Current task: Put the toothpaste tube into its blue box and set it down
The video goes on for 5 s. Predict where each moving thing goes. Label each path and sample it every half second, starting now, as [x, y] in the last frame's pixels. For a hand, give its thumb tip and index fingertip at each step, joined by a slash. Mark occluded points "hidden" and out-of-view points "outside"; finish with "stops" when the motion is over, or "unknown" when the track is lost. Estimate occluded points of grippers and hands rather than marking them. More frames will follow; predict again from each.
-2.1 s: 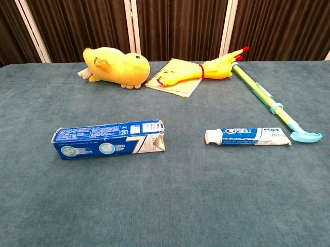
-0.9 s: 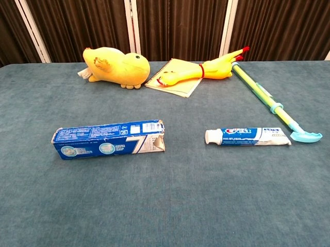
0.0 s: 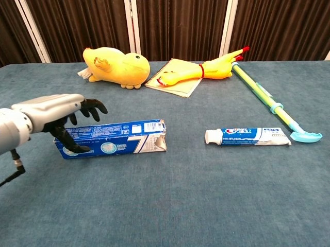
blue toothpaste box: [110, 139] [110, 141] [101, 132] [85, 109] [66, 70] [55, 49] [51, 45] [53, 46] [72, 49] [109, 51] [143, 50]
blue and white toothpaste tube: [247, 136] [247, 136] [247, 136] [247, 136] [247, 136] [247, 136] [248, 137] [249, 138] [254, 105] [259, 56] hidden
left robot hand: [90, 150]/[106, 113] [106, 149]/[114, 123] [98, 140]/[106, 115] [78, 119]/[88, 91] [51, 83]/[63, 50] [38, 62]/[48, 28] [35, 57]/[45, 24] [37, 58]/[46, 24] [56, 61]/[65, 28] [94, 65]/[101, 34] [128, 65]/[135, 34]
right robot hand: outside outside outside outside [324, 131]/[295, 82] [296, 137]/[271, 97] [269, 146]/[250, 119] [270, 149]/[258, 130] [273, 114]/[265, 96] [279, 65]/[272, 45] outside

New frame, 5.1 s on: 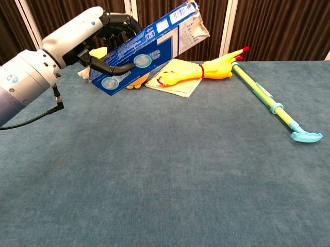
blue toothpaste box: [150, 50] [147, 41] [147, 39] [158, 39] [167, 36] [170, 39] [176, 39] [183, 35] [199, 37] [216, 34] [230, 30]
blue and white toothpaste tube: hidden [229, 1] [230, 1] [230, 1] [231, 1] [243, 1] [247, 1] [253, 1] [265, 1] [278, 1] hidden
left robot hand: [135, 65]/[141, 34] [131, 58]/[138, 26] [132, 55]/[138, 23] [143, 55]/[150, 23] [151, 53]/[158, 20] [154, 56]/[162, 22] [160, 56]/[168, 21] [168, 51]/[175, 16] [185, 53]/[191, 19] [202, 51]/[209, 17] [216, 48]/[223, 12]

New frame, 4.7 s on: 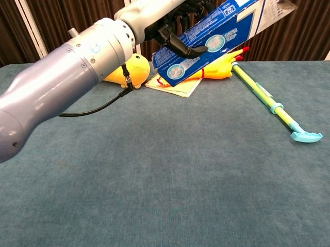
blue toothpaste box: [222, 31] [236, 29] [245, 21] [244, 12] [241, 8] [239, 5] [237, 5] [224, 5] [196, 4] [197, 5] [199, 5]
left robot hand: [207, 48]/[215, 14] [222, 47]/[228, 11] [233, 39]/[235, 2] [234, 29]/[233, 0] [233, 22]/[229, 0] [234, 17]/[228, 0] [237, 11]/[228, 0] [227, 1]/[215, 0] [195, 0]/[181, 0] [196, 6]/[181, 0] [201, 0]/[184, 0]

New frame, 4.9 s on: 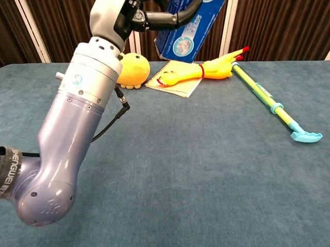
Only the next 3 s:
blue toothpaste box: [200, 5] [197, 5] [197, 5] [183, 26] [135, 95] [121, 146] [121, 146]
left robot hand: [201, 0]/[184, 0] [199, 0]/[182, 0] [197, 2]/[181, 0] [176, 34]/[169, 17] [123, 109]/[129, 80] [93, 142]/[112, 96] [29, 115]/[48, 61]

